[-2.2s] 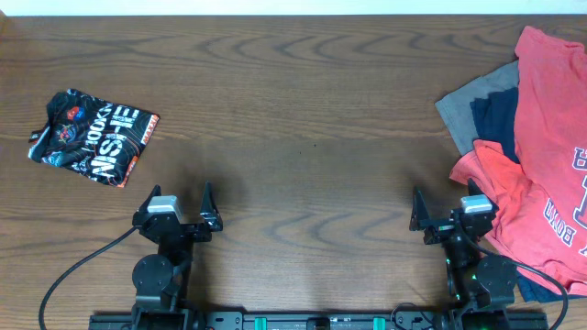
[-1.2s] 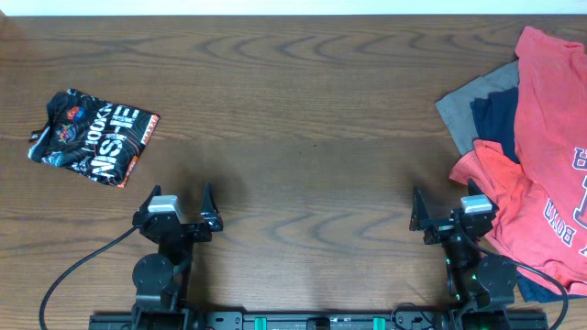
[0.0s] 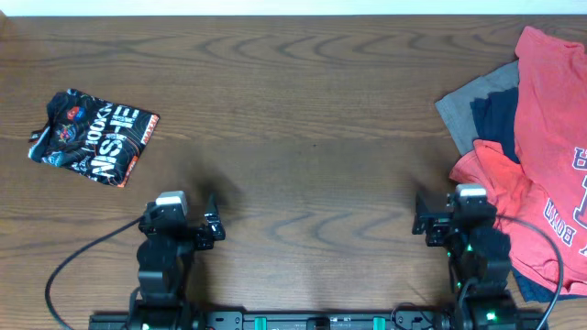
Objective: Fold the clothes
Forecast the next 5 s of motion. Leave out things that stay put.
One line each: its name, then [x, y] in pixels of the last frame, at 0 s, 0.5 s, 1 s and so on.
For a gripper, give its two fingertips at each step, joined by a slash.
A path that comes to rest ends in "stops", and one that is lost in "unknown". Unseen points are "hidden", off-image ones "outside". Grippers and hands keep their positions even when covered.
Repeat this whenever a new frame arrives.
red soccer T-shirt: [543, 170] [543, 170] [543, 170] [543, 170] [542, 166] [532, 156] [509, 145] [480, 142] [473, 145] [455, 140] [414, 125]
navy blue garment: [537, 188] [537, 188] [537, 188] [537, 188] [537, 187] [535, 186] [531, 185] [523, 183] [521, 183] stops
grey garment: [503, 147] [503, 147] [503, 147] [503, 147] [503, 147] [500, 147] [495, 148] [481, 150] stops
robot's left gripper: [168, 202]/[213, 198] [164, 195]/[210, 189] [167, 195]/[213, 188] [167, 195]/[213, 188] [167, 195]/[213, 188] [167, 195]/[213, 188] [167, 195]/[213, 188] [167, 195]/[213, 188] [186, 187]/[228, 179] [249, 172]/[286, 170] [298, 179]/[323, 181]
robot's right gripper: [419, 195]/[467, 193] [437, 187]/[488, 191] [459, 201]/[501, 211] [469, 221]/[499, 230] [485, 226]/[485, 226] [488, 148]/[488, 148] [363, 153]/[363, 153] [291, 170]/[291, 170] [290, 175]/[326, 156] [414, 149]/[462, 157] [459, 160]/[507, 181]

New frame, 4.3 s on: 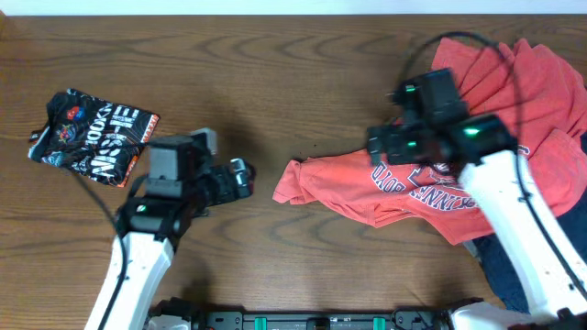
red soccer T-shirt: [471, 146] [430, 131] [390, 116] [349, 101] [343, 98] [338, 93] [330, 93] [330, 93] [330, 93] [328, 94] [298, 119]
robot's left gripper: [218, 177]/[257, 170] [284, 179]/[319, 181] [313, 170]/[313, 170] [199, 84]/[200, 84] [199, 75]/[200, 75] [160, 78]/[188, 68] [263, 133]/[297, 124] [343, 169]/[378, 159] [370, 163]/[383, 156] [355, 166]/[355, 166] [239, 217]/[240, 217]
robot's right gripper: [371, 146]/[418, 145] [452, 158]/[500, 177] [460, 160]/[508, 181] [463, 162]/[513, 182] [463, 165]/[513, 186] [464, 166]/[514, 186] [464, 165]/[514, 186] [463, 167]/[514, 187] [463, 168]/[514, 188] [465, 165]/[516, 184] [453, 165]/[485, 173]

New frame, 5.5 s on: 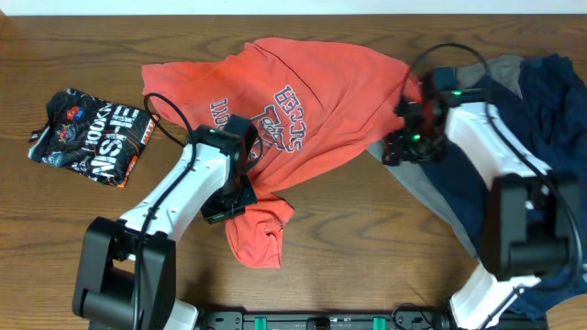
red soccer T-shirt: [290, 124] [290, 124] [290, 124] [290, 124] [290, 124] [291, 125] [307, 137] [323, 148] [323, 149] [323, 152] [317, 142]
navy blue garment: [513, 179] [523, 181] [541, 189] [552, 201] [550, 211] stops
grey garment: [471, 151] [489, 153] [518, 162] [534, 174] stops
robot's left gripper: [231, 218]/[232, 218] [231, 217]/[232, 217] [232, 217]/[232, 216] [232, 216]/[233, 216] [232, 215]/[233, 214] [233, 214]/[234, 214] [232, 215]/[233, 215] [216, 228]/[248, 219] [235, 235]/[264, 226] [257, 243]/[258, 242] [206, 197]/[206, 196]
robot's right gripper: [382, 160]/[407, 158] [408, 130]/[429, 132] [528, 150]/[551, 169] [468, 123]/[497, 139] [410, 127]/[441, 140] [408, 118]/[426, 127] [426, 144]/[426, 144] [501, 169]/[501, 169] [503, 170]/[503, 170] [502, 170]/[502, 170] [490, 163]/[490, 163]

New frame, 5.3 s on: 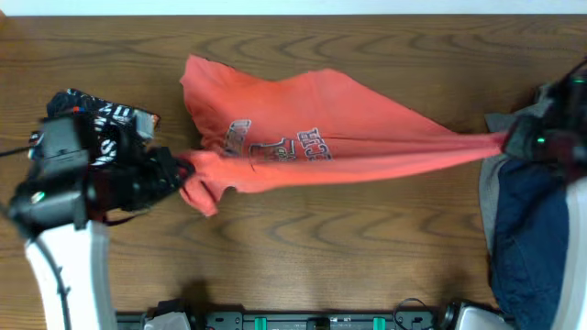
red soccer T-shirt: [314, 136] [318, 157] [321, 165] [323, 117] [325, 70] [331, 83] [336, 141] [335, 142] [334, 133] stops
robot's left gripper: [187, 162]/[188, 162] [120, 121]/[122, 121] [102, 88]/[103, 87] outside outside [200, 131]/[201, 131] [213, 234]/[214, 233] [206, 199]/[207, 199] [206, 156]/[207, 155] [209, 148]/[209, 148] [204, 153]/[217, 144]
robot's right gripper: [522, 135]/[522, 135] outside outside [533, 2]/[533, 2] outside [527, 128]/[527, 128] [492, 215]/[492, 215] [498, 188]/[498, 188] [493, 157]/[493, 157] [481, 152]/[481, 152] [461, 137]/[477, 146]

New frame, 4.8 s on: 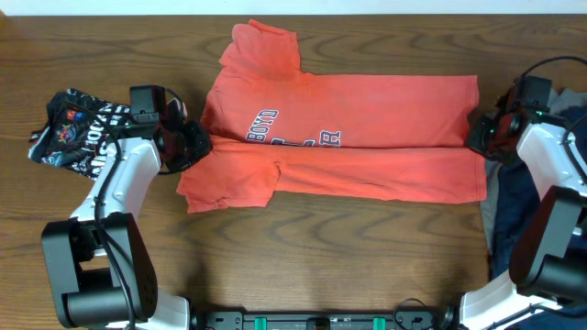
red soccer T-shirt: [334, 131] [334, 131] [334, 131] [334, 131] [334, 131] [334, 131] [334, 131] [334, 131] [334, 131] [302, 151] [300, 152]
robot's left gripper: [209, 146]/[210, 145] [211, 178]/[229, 167] [238, 185]/[258, 182] [263, 195]/[284, 199] [261, 188]/[262, 188] [258, 99]/[289, 104] [207, 143]/[240, 141] [170, 192]/[199, 173] [197, 190]/[198, 190] [168, 232]/[170, 230] [149, 225]/[179, 203]
robot's right gripper: [471, 141]/[476, 143] [457, 159]/[471, 167] [454, 174]/[467, 181] [450, 185]/[463, 192] [450, 185]/[463, 192] [450, 185]/[463, 191] [450, 185]/[464, 192] [451, 185]/[465, 192] [451, 186]/[465, 193] [449, 193]/[465, 200] [461, 140]/[479, 149]

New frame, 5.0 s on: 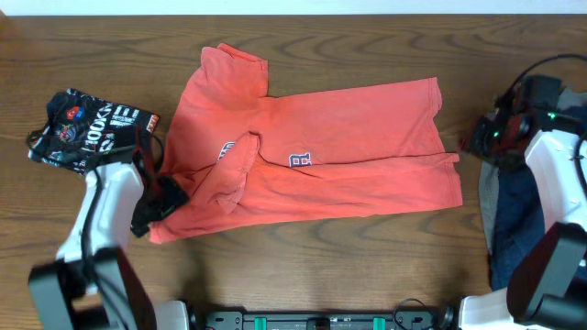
red soccer T-shirt: [300, 152] [300, 152] [300, 152] [300, 152] [300, 152] [300, 152] [300, 152] [305, 156] [314, 165] [319, 173] [324, 180]
robot's left gripper: [149, 225]/[179, 203] [147, 212]/[178, 189] [147, 212]/[178, 189] [147, 212]/[178, 189] [147, 212]/[178, 189] [147, 208]/[177, 186] [151, 203]/[181, 182] [180, 196]/[211, 182] [185, 223]/[216, 209] [190, 236]/[221, 222] [179, 220]/[217, 202]
robot's right gripper: [461, 140]/[479, 149] [436, 152]/[453, 159] [437, 158]/[454, 167] [446, 160]/[463, 168] [448, 160]/[450, 160] [429, 127]/[439, 132] [424, 158]/[436, 162] [427, 173]/[438, 176] [453, 216]/[464, 220] [457, 219]/[468, 223] [453, 184]/[482, 197]

